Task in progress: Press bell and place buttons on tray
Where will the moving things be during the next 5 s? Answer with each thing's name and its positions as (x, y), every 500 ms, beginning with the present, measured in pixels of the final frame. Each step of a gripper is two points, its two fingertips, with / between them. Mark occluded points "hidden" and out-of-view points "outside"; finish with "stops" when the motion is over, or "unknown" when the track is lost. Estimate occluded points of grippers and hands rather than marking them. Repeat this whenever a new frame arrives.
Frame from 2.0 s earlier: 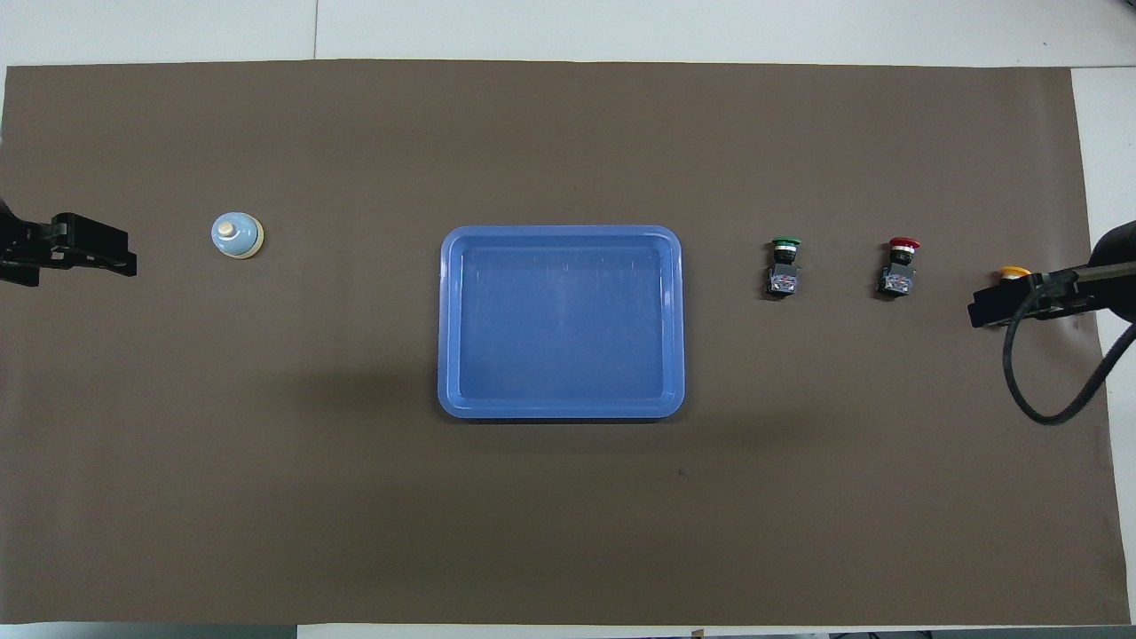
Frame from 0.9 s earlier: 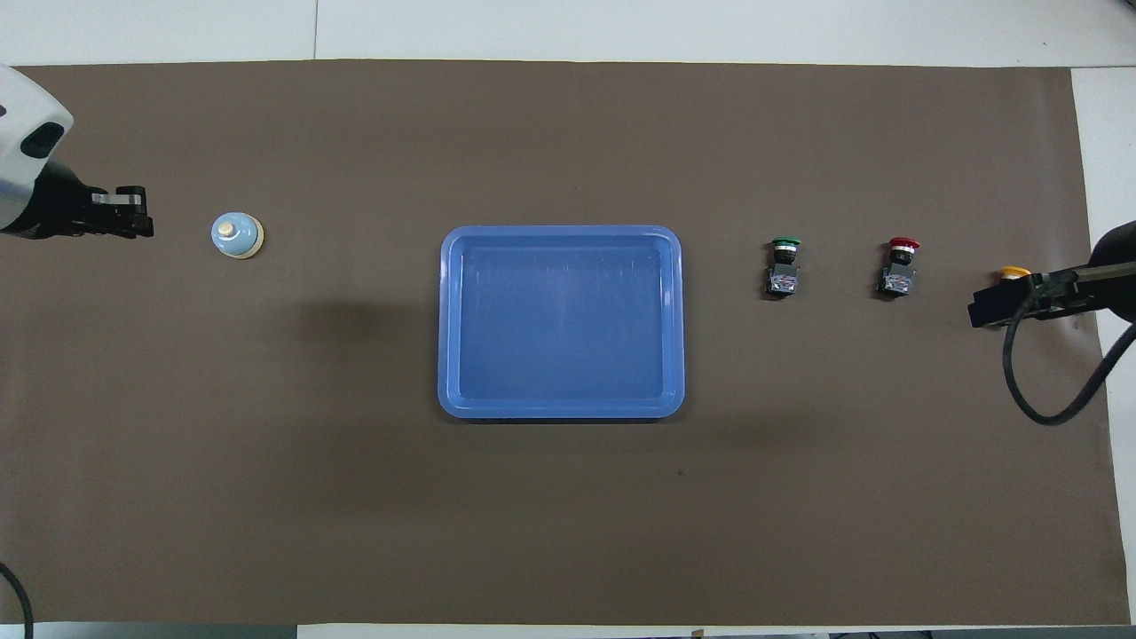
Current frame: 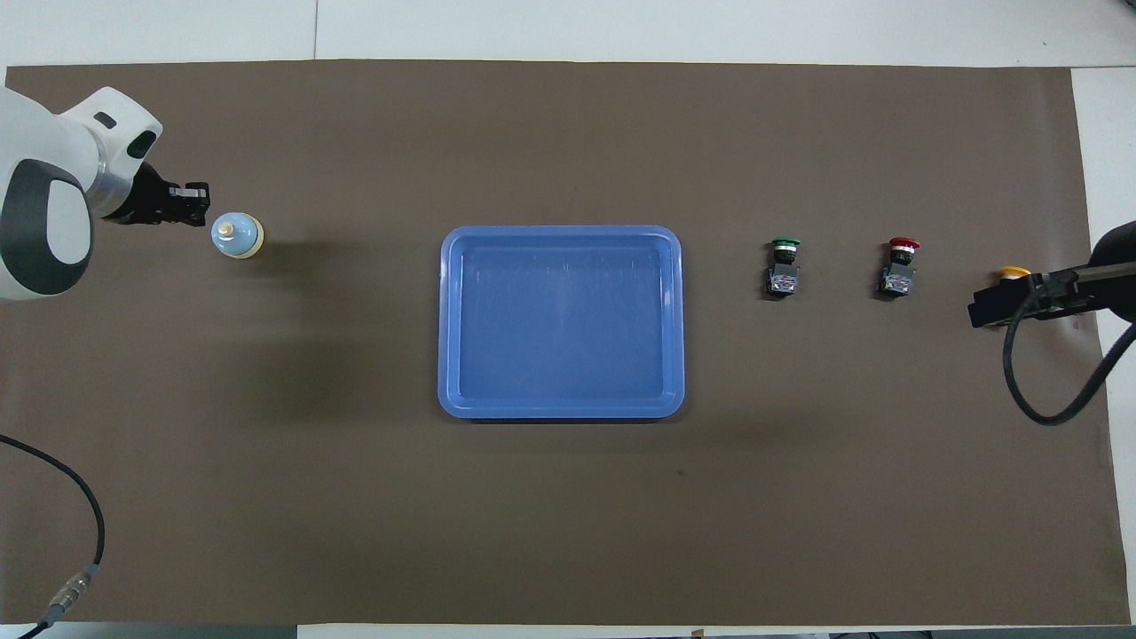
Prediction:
robot's left gripper: (190, 214)/(189, 215) (200, 216)/(200, 216) (219, 224)/(218, 224) (182, 216)/(181, 216) (80, 238)/(27, 247) (91, 264)/outside (105, 278)/(11, 291) (109, 289)/(16, 294) stops
robot's right gripper: (1075, 301)/(979, 314) (1075, 301)/(979, 314) (1075, 301)/(979, 314) (1075, 301)/(979, 314) (1075, 301)/(980, 314) (1087, 302)/(992, 312) (1074, 303)/(979, 313) (932, 298)/(851, 296) (836, 286)/(772, 281) (816, 269)/(756, 263) (795, 274)/(761, 270)

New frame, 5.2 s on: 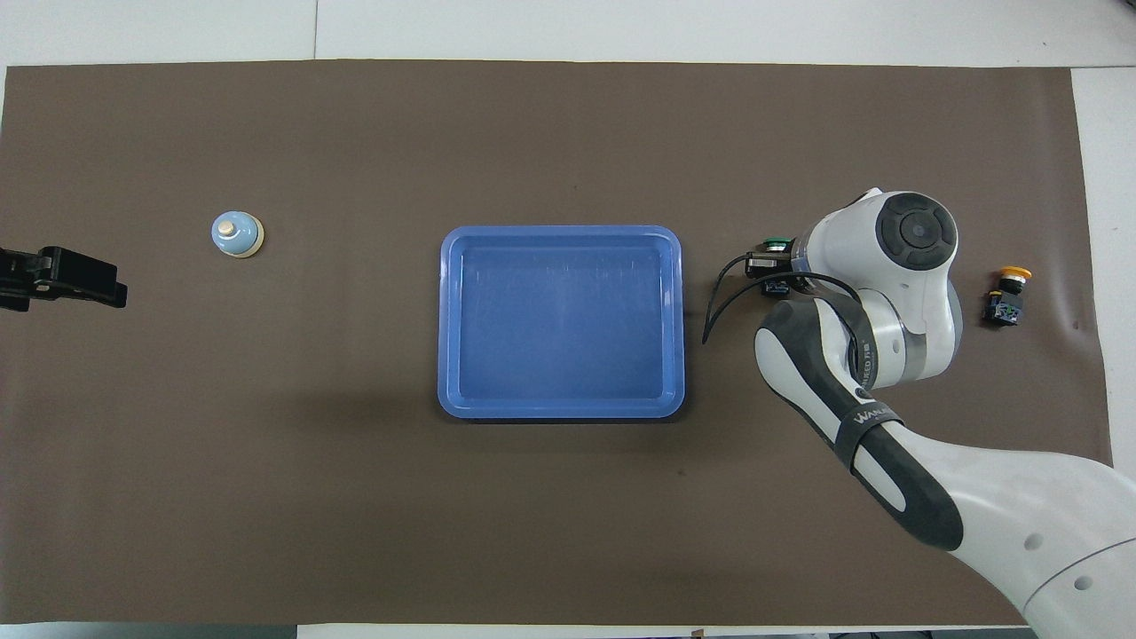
green-capped push button: (777, 268) (747, 255) hidden hidden hidden hidden (637, 321) stops
red-capped push button: hidden hidden (900, 268) (900, 268) (900, 268) hidden hidden (900, 268) (899, 268) (891, 268) (873, 250)
robot's right gripper: (787, 274)/(762, 272) (760, 266)/(732, 265) (669, 302)/(641, 300) (655, 325)/(628, 324) (651, 334)/(608, 328) (724, 295)/(656, 280) (881, 253)/(812, 239) (935, 262)/(870, 249) (922, 265)/(863, 251) (899, 267)/(873, 261) (867, 239)/(838, 235)

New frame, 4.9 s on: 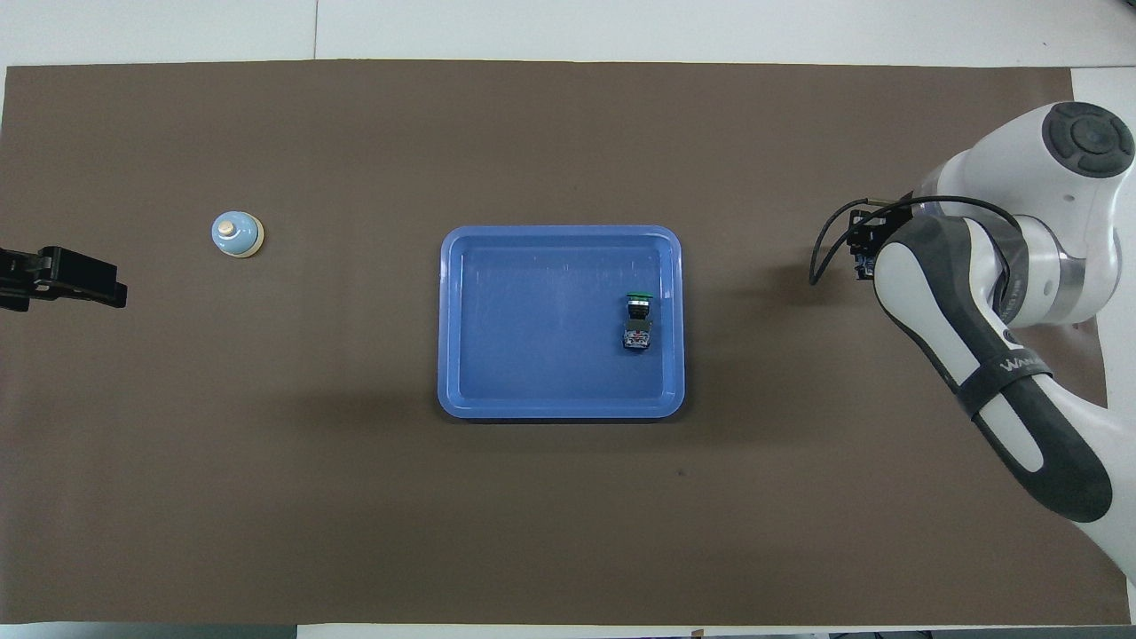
red-capped push button: (873, 250) hidden hidden (571, 328) (564, 339) stops
robot's right gripper: (884, 249)/(856, 245) (721, 257)/(692, 251) (598, 318)/(571, 313) (588, 328)/(562, 322) (589, 342)/(553, 333) (704, 288)/(636, 265) (981, 241)/(906, 223) (1058, 272)/(988, 258) (1044, 293)/(979, 275) (1027, 299)/(988, 287) (1014, 298)/(986, 291)

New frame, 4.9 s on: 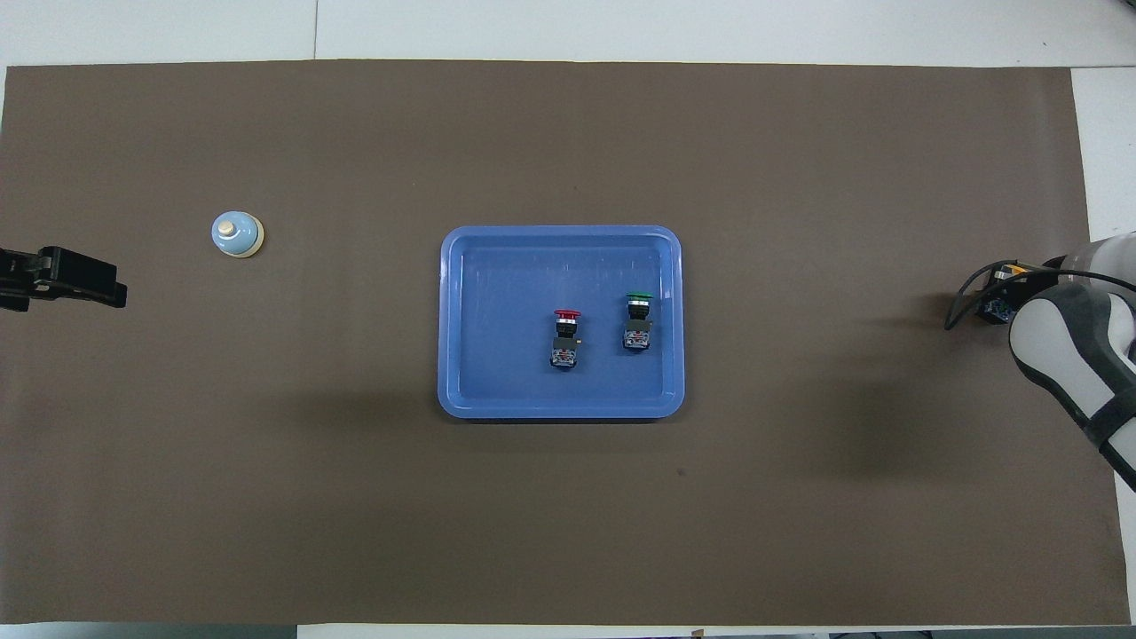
yellow-capped push button: (1005, 295) (951, 265) (741, 281) hidden hidden hidden hidden hidden (499, 348) stops
robot's right gripper: (1018, 300)/(991, 291) (977, 269)/(946, 261) (782, 284)/(750, 276) (595, 330)/(565, 322) (518, 339)/(491, 332) (516, 343)/(490, 339) (521, 352)/(476, 346) (647, 277)/(576, 261) (891, 228)/(807, 229) (1067, 274)/(969, 277) (1104, 302)/(1003, 304)

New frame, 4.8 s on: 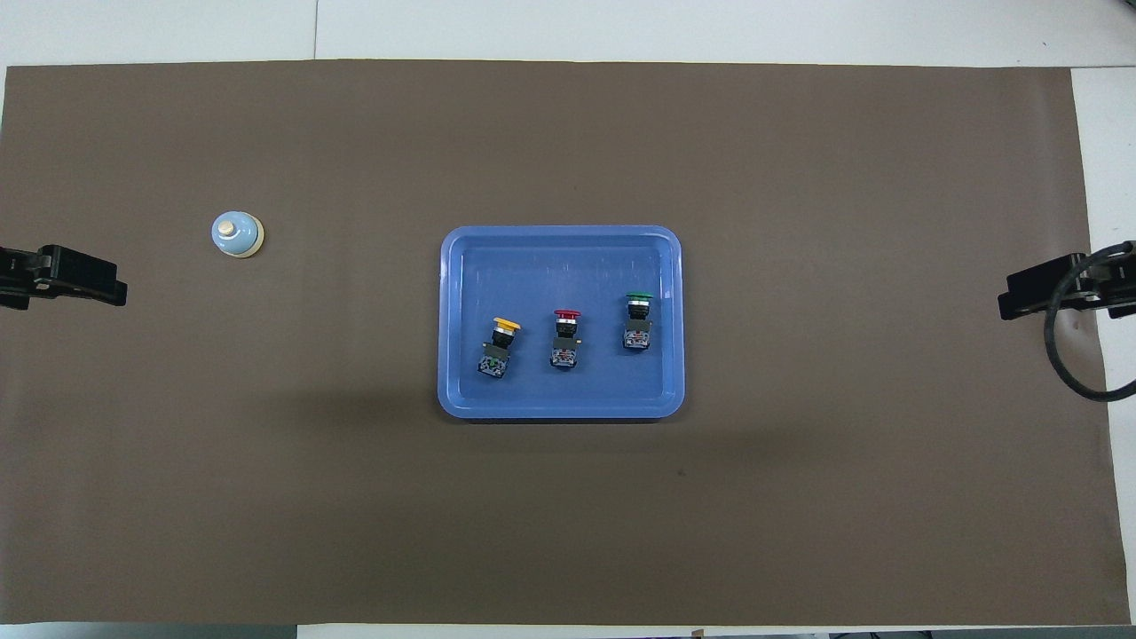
robot's left gripper: (107, 294)/(14, 300) (106, 251)/(87, 252) (170, 211)/(169, 211) (194, 207)/(193, 207) (205, 214)/(205, 214) (215, 219)/(215, 219) (206, 221)/(206, 221) (128, 239)/(99, 242) (99, 284)/(7, 298) (109, 280)/(18, 293) (120, 285)/(29, 296)

